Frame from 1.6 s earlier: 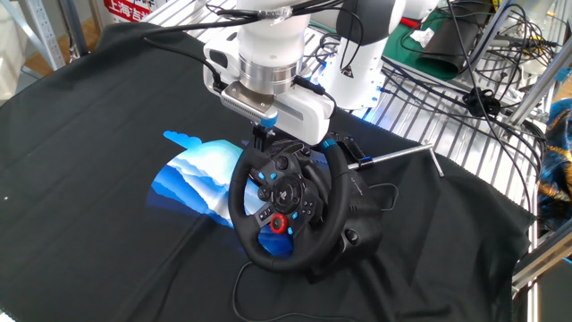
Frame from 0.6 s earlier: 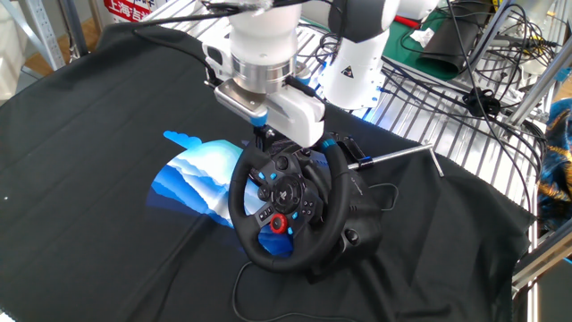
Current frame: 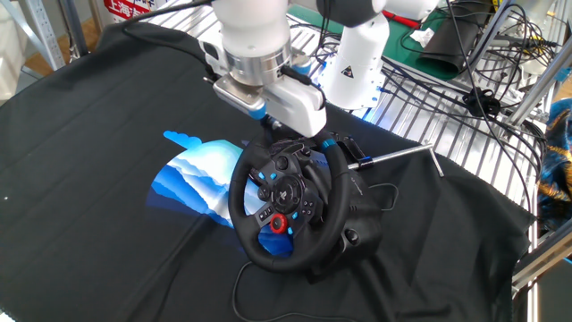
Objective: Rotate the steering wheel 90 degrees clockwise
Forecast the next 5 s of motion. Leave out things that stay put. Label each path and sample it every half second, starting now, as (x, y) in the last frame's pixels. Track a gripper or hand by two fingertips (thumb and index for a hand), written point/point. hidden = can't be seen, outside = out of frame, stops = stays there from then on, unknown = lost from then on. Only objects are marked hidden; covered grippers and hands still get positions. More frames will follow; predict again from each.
gripper: (275, 140)/(275, 140) (287, 139)/(287, 139) (300, 141)/(300, 141) (301, 139)/(301, 139) (300, 136)/(300, 136) (298, 133)/(298, 133) stops

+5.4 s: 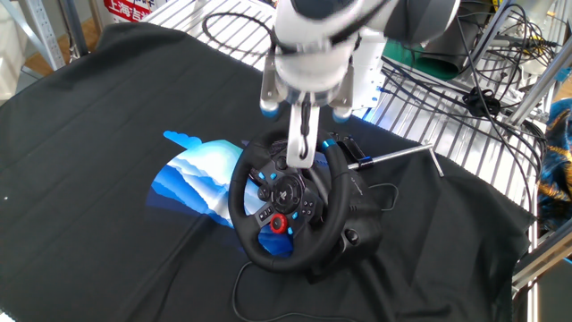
gripper: (302, 108)/(297, 152) (314, 111)/(312, 153) (320, 118)/(323, 158) (314, 119)/(327, 159) (309, 121)/(330, 159) (304, 127)/(334, 163) (305, 134)/(338, 168) (307, 145)/(348, 174) (308, 145)/(350, 171) (311, 143)/(353, 168) (312, 142)/(353, 168)

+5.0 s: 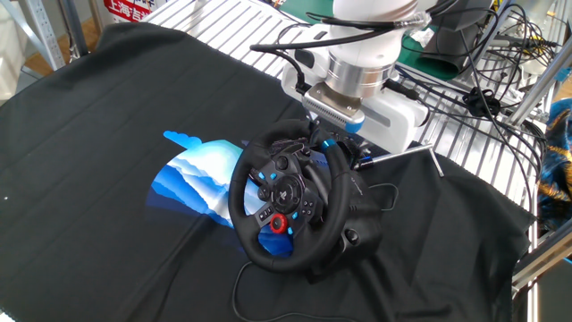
human hand: outside outside outside outside outside outside outside outside (211, 292)/(224, 269) (256, 166)/(273, 147) (274, 97)/(295, 80)
gripper: (312, 142)/(353, 168) (312, 142)/(353, 168) (312, 142)/(353, 168) (328, 156)/(328, 156) (327, 155)/(327, 155) (331, 150)/(331, 150) (335, 141)/(335, 141) (323, 144)/(323, 144) (298, 146)/(298, 146) (270, 156)/(270, 156) (258, 163)/(258, 163)

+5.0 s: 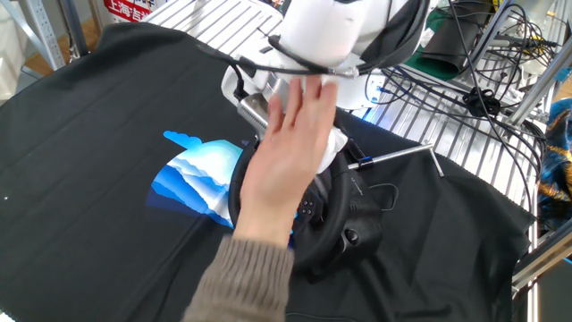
human hand: (274, 97)/(295, 80) (270, 77)/(290, 58) (264, 53)/(284, 31) (260, 34)/(280, 9) (228, 18)/(249, 1) (199, 9)/(221, 2) (179, 33)/(201, 9) (165, 36)/(190, 21) (148, 37)/(178, 21) (145, 53)/(178, 35) (54, 224)/(76, 196)
gripper: (258, 163)/(258, 163) (255, 166)/(255, 166) (254, 159)/(254, 159) (261, 151)/(261, 151) (270, 144)/(270, 144) (276, 140)/(276, 140) (280, 139)/(280, 139) (291, 139)/(291, 139) (297, 139)/(297, 139) (301, 138)/(301, 138) (304, 136)/(304, 136)

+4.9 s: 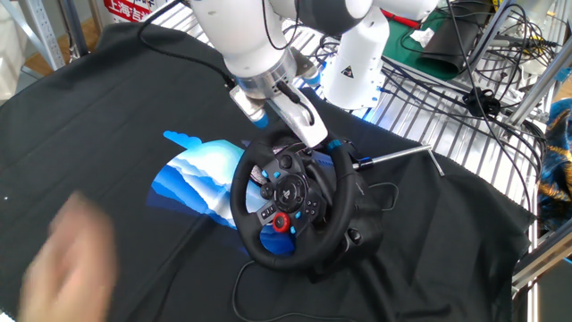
gripper: (303, 138)/(303, 138) (305, 133)/(305, 133) (318, 125)/(318, 125) (323, 124)/(323, 124) (323, 124)/(323, 124) (322, 126)/(322, 126) (320, 128)/(320, 128) stops

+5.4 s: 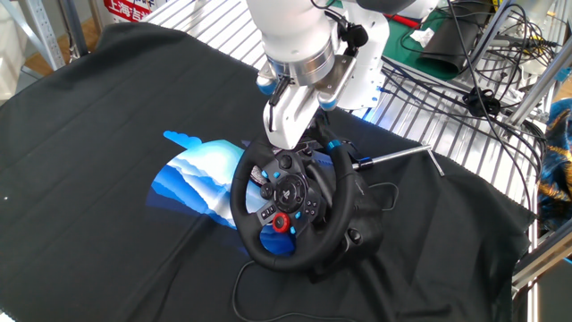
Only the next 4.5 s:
gripper: (321, 130)/(321, 130) (321, 130)/(321, 130) (329, 117)/(314, 144) (334, 116)/(309, 149) (337, 120)/(308, 149) (338, 121)/(309, 150) (335, 125)/(308, 154) stops

